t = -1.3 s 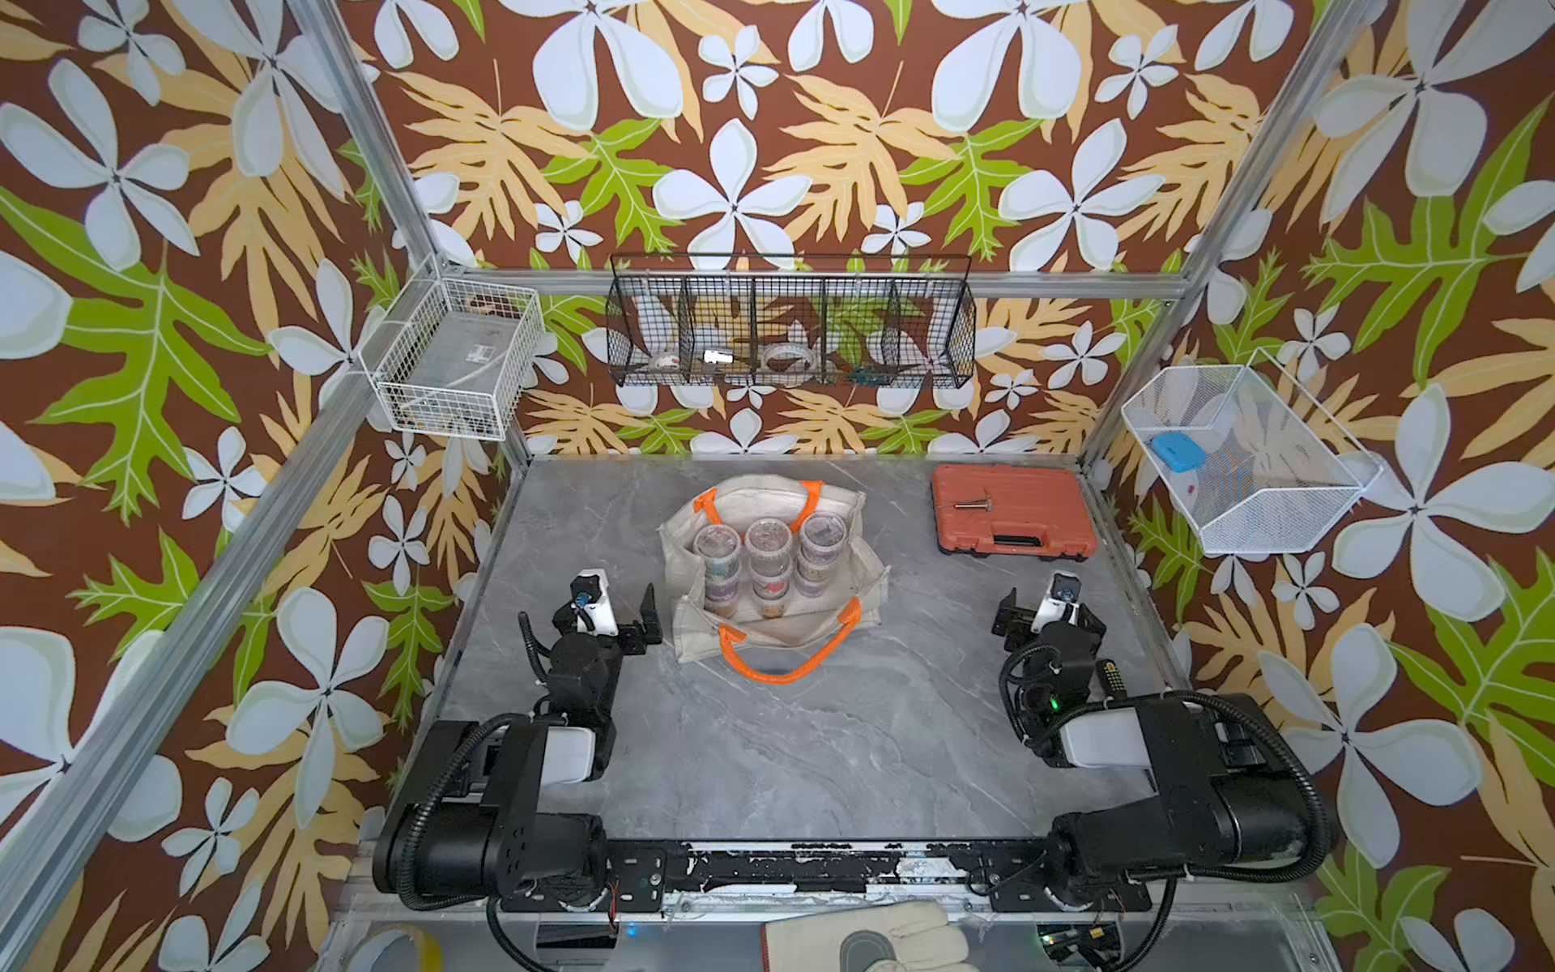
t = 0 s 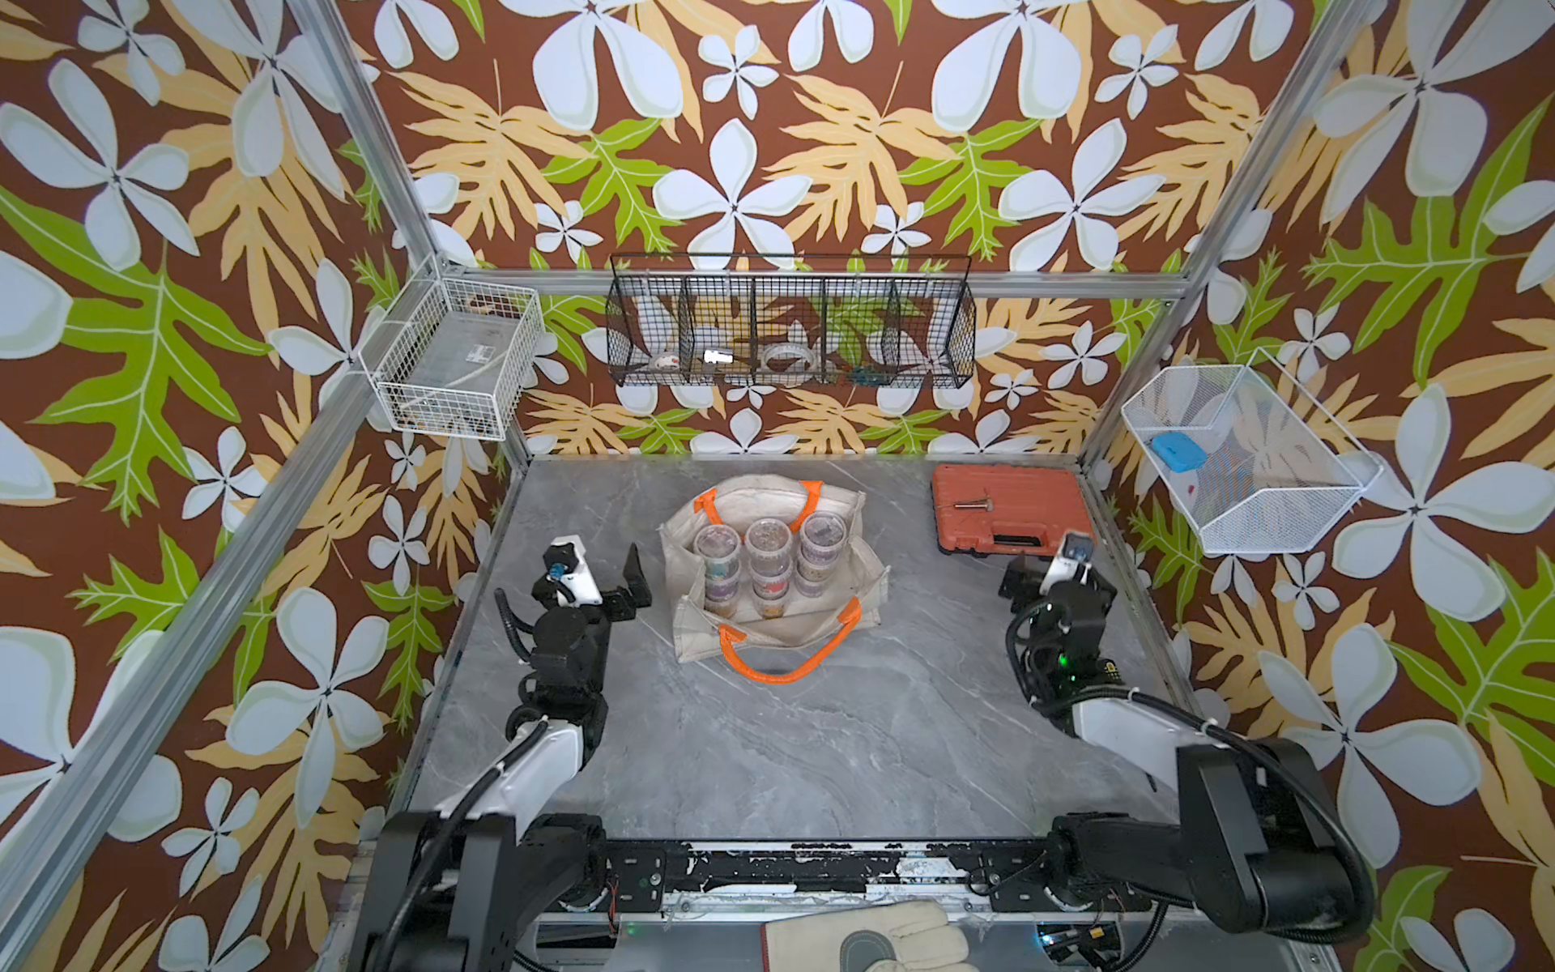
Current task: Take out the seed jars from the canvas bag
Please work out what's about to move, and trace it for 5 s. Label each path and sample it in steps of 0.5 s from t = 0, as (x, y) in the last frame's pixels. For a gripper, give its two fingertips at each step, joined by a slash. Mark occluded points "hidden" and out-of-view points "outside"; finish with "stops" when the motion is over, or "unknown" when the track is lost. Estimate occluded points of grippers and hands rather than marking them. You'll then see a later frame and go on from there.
left gripper: (569, 544)/(634, 542) (607, 531)/(659, 529) (645, 518)/(684, 516) (683, 505)/(709, 503) (688, 506)/(708, 507) stops
right gripper: (1018, 554)/(1088, 564) (990, 556)/(1054, 560) (961, 559)/(1020, 556) (933, 561)/(986, 552) (881, 559)/(927, 539) (828, 558)/(867, 525) (798, 557)/(831, 519) (798, 558)/(830, 520) (799, 555)/(827, 522) (801, 552)/(828, 522) (804, 542)/(836, 513)

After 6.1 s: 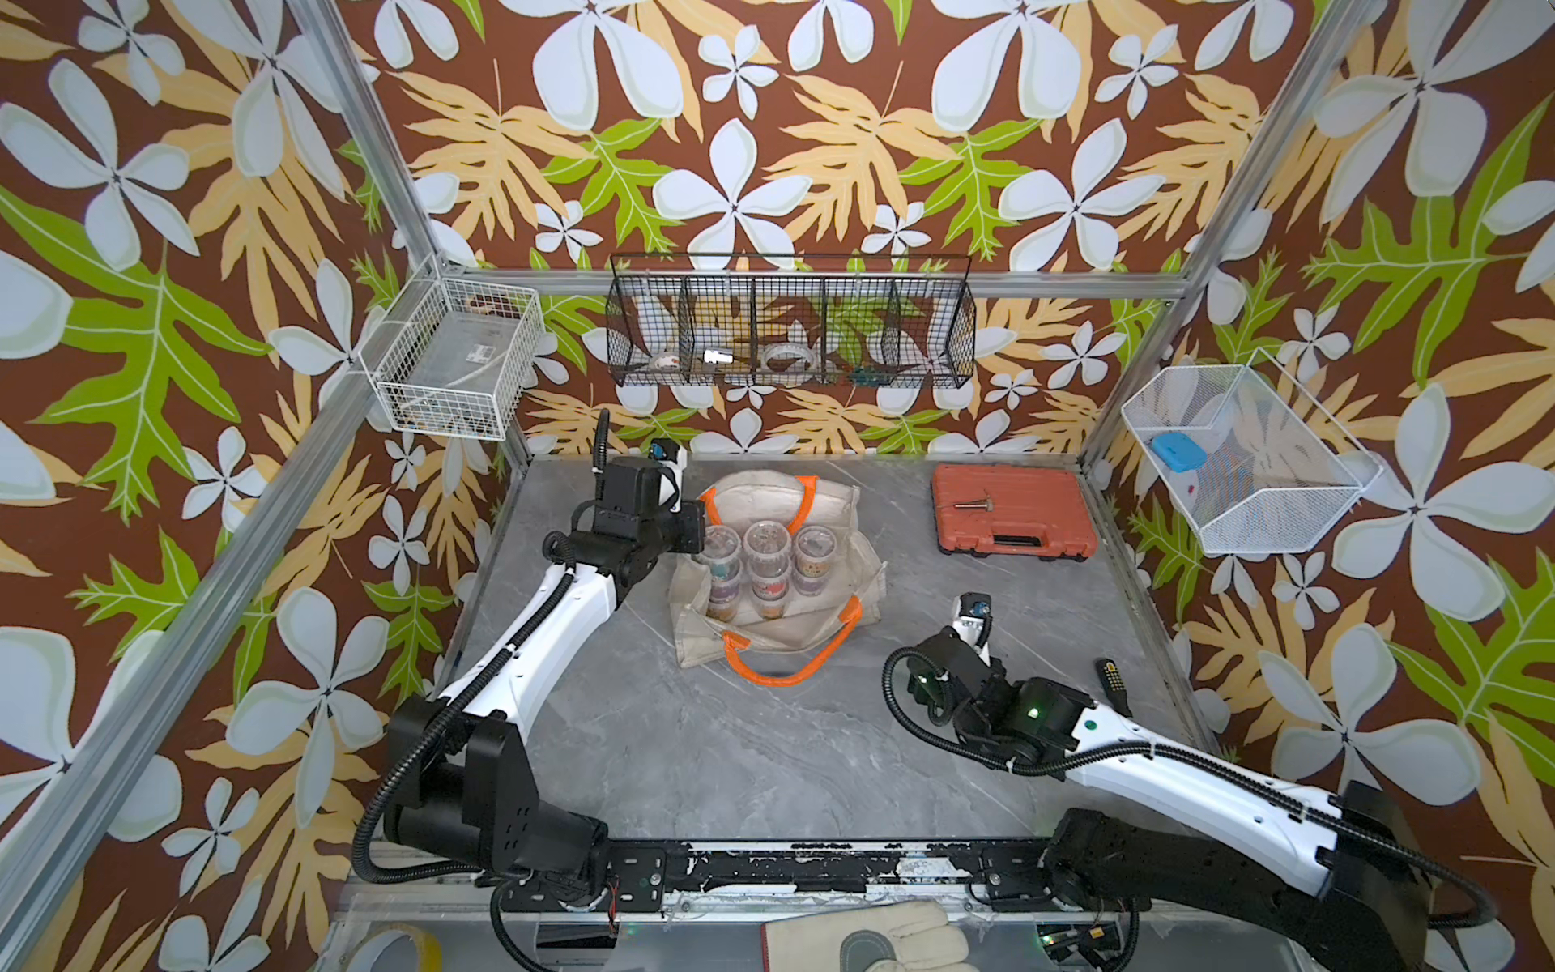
clear seed jar: (768, 547) (768, 547) (768, 547) (768, 547) (768, 547) (768, 547) (768, 547) (768, 547) (768, 547) hidden (982, 615)
right gripper: (918, 680)/(957, 656) (897, 683)/(938, 656) (892, 685)/(938, 654) (899, 629)/(955, 610) (835, 593)/(884, 567) (771, 556)/(814, 524) (751, 557)/(789, 521) (751, 559)/(784, 525) (751, 554)/(782, 524) (786, 550)/(822, 527) (908, 598)/(953, 588)

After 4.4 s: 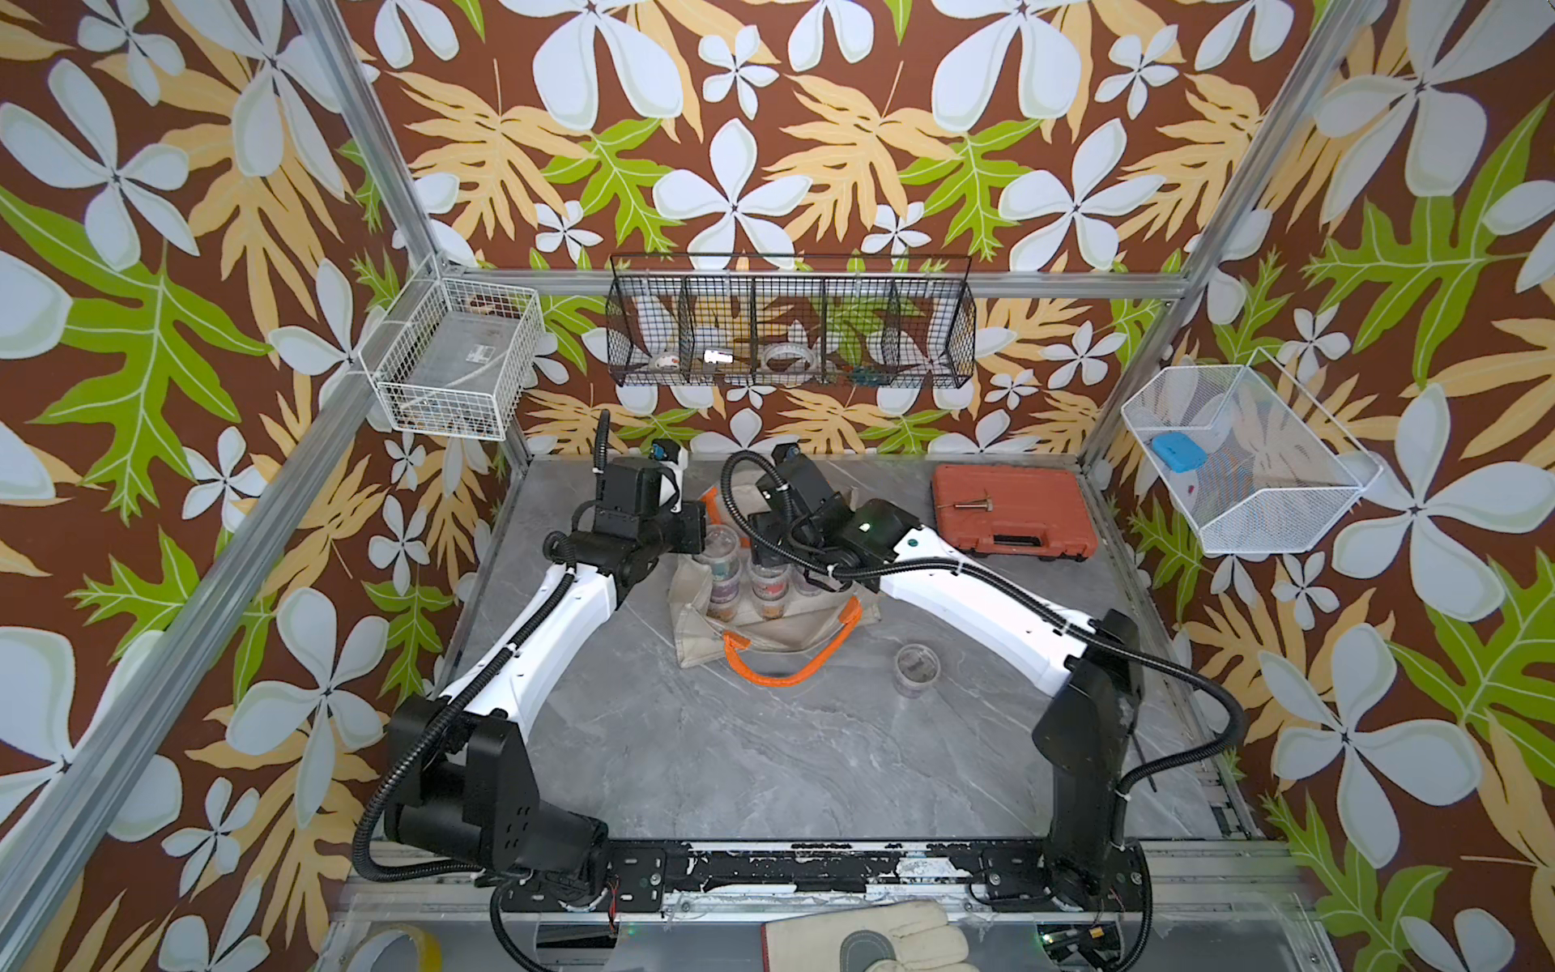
clear seed jar: hidden hidden (1003, 639) hidden hidden hidden (972, 666) hidden (972, 666) stops
right gripper: (753, 537)/(787, 510) (876, 585)/(918, 572) (982, 642)/(1030, 634) (967, 657)/(1015, 645) (953, 672)/(1000, 655) (947, 673)/(1000, 655) (953, 641)/(1014, 629) (899, 586)/(957, 573) (781, 562)/(833, 537) (717, 557)/(761, 523) (704, 564)/(743, 526)

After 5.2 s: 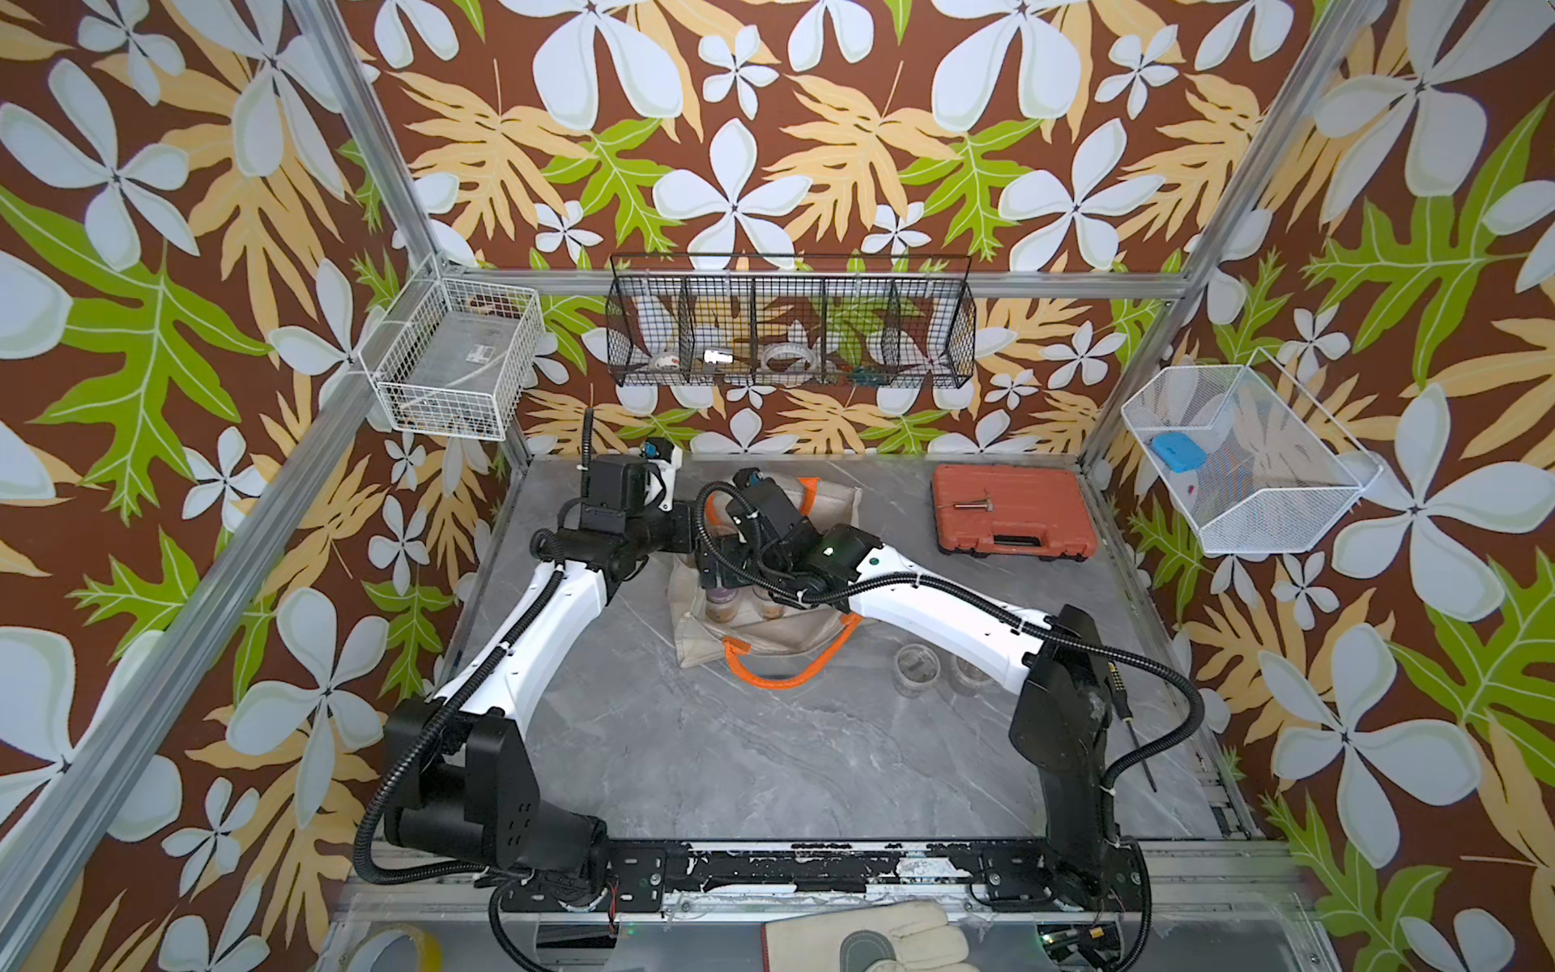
clear seed jar: (719, 549) (719, 549) (719, 549) (719, 549) (719, 549) hidden (877, 569) hidden hidden hidden hidden
right gripper: (700, 566)/(739, 527) (700, 566)/(739, 527) (700, 564)/(739, 525) (698, 566)/(733, 527) (699, 566)/(731, 533) (711, 543)/(745, 515) (821, 570)/(865, 551) (857, 624)/(901, 602) (867, 680)/(909, 654) (842, 687)/(881, 660) (835, 691)/(876, 660)

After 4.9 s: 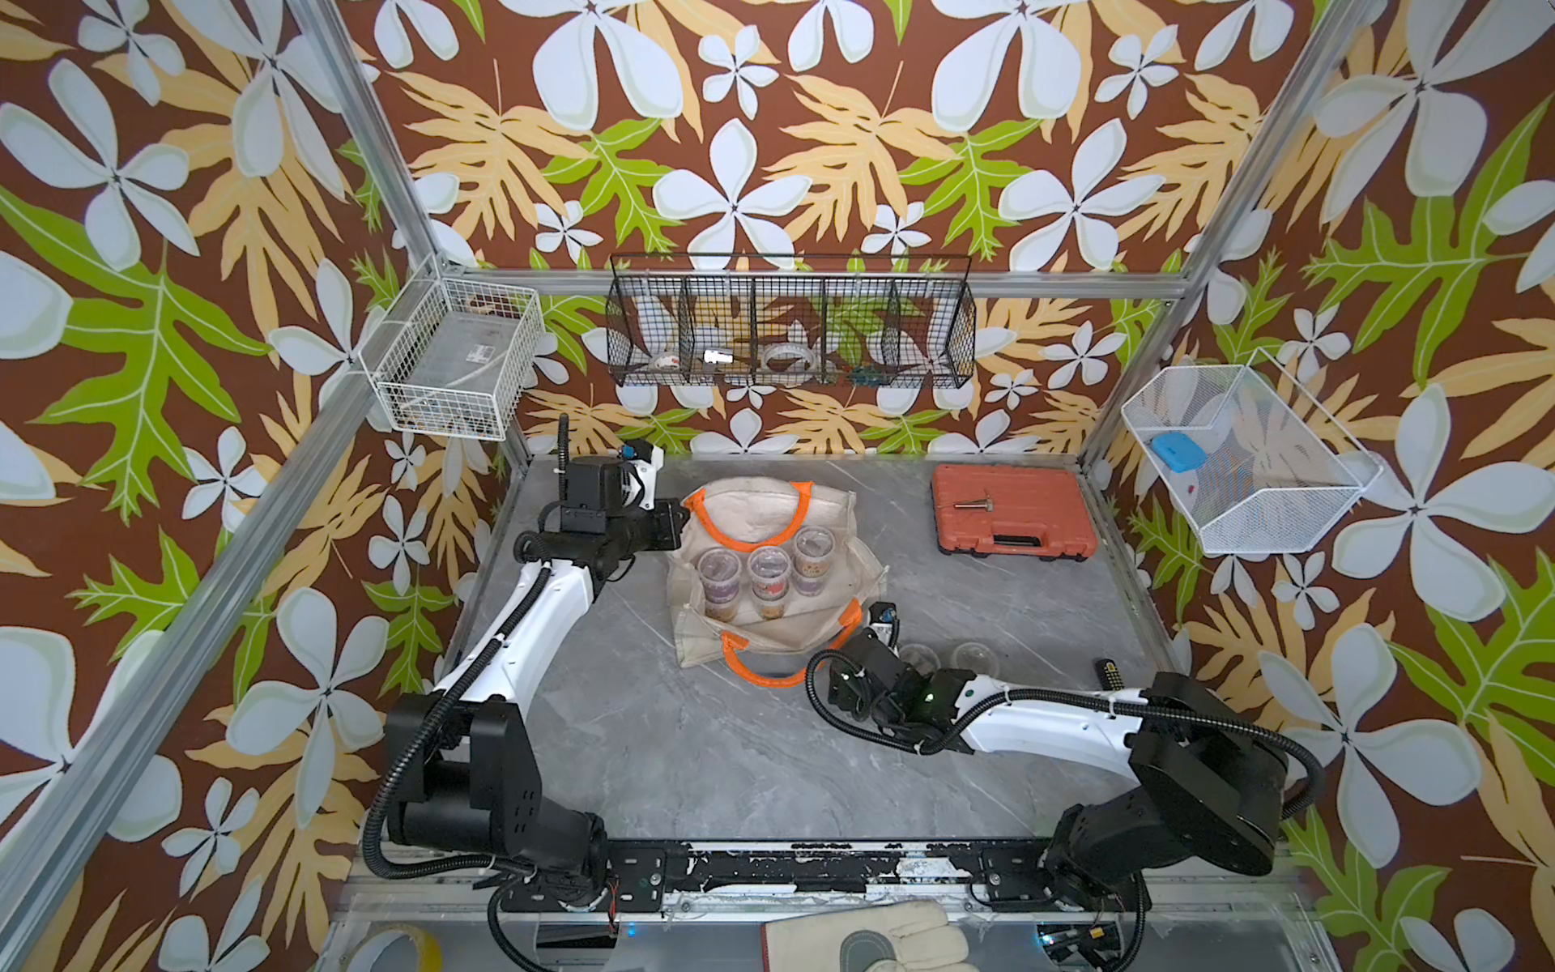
right gripper: (836, 690)/(875, 661) (833, 693)/(880, 656) (870, 651)/(923, 632) (853, 586)/(906, 569) (803, 567)/(846, 537) (785, 561)/(823, 525) stops

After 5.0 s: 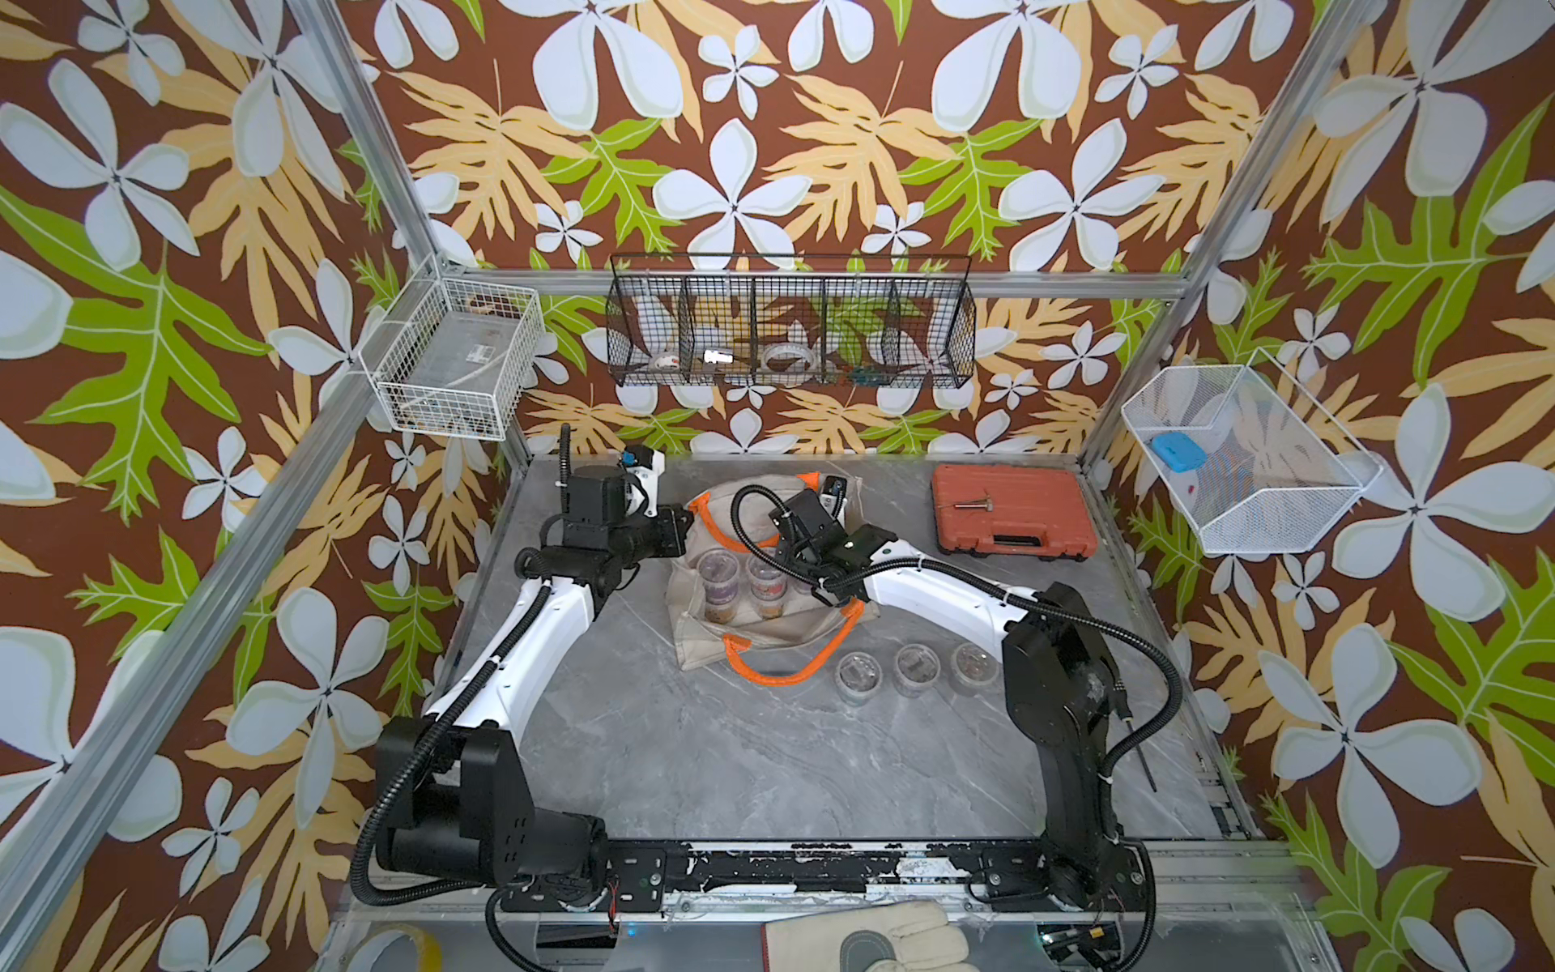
jar of yellow seeds: hidden hidden hidden hidden (962, 637) (965, 751) (922, 769) (904, 775) stops
right gripper: (794, 564)/(826, 532) (794, 564)/(826, 532) (785, 559)/(821, 532) (863, 600)/(904, 582) (940, 642)/(986, 632) (950, 739)/(991, 734) (918, 753)/(949, 774) (882, 767)/(921, 782) (873, 778)/(916, 784) (868, 782)/(918, 787) (879, 773)/(930, 780)

